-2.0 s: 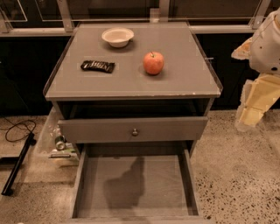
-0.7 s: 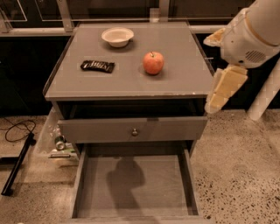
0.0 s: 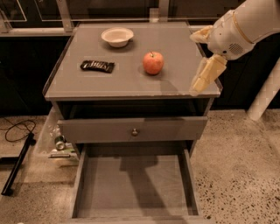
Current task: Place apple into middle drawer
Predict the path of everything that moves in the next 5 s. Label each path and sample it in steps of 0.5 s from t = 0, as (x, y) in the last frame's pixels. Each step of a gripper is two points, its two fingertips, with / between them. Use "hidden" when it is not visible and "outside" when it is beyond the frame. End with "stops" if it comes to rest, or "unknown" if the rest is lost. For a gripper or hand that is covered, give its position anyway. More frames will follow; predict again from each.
white gripper with yellow fingers: (193, 93)/(191, 38) (186, 87)/(186, 37) (179, 86)/(181, 37) (169, 80)/(175, 36) (165, 79)/(175, 40) (161, 77)/(175, 44) (155, 75)/(171, 44) (152, 76)/(168, 44) (149, 76)/(164, 45) (149, 71)/(157, 51) (149, 68)/(154, 53)

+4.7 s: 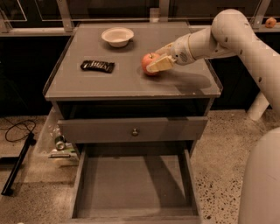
red apple: (152, 64) (152, 64) (152, 64) (154, 64) (160, 61) (169, 74) (178, 88) (185, 102) (188, 119) (177, 140) (166, 160)
white gripper with yellow fingers: (149, 69)/(154, 53) (149, 68)/(154, 53) (149, 68)/(154, 53) (151, 68)/(156, 52) (157, 67)/(163, 49) (166, 81)/(172, 61) (175, 95)/(181, 74) (182, 111)/(189, 88) (185, 129)/(192, 105) (173, 149)/(180, 126) (161, 170)/(169, 147)

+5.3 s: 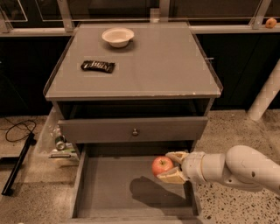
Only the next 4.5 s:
red apple: (163, 167) (158, 167) (154, 168) (150, 169) (147, 169) (145, 170) (145, 171) stops
white gripper with yellow fingers: (159, 176)/(166, 155) (155, 176)/(162, 156) (150, 177)/(159, 157) (146, 177)/(154, 159) (143, 177)/(151, 160) (141, 177)/(150, 161) (141, 178)/(149, 162) stops

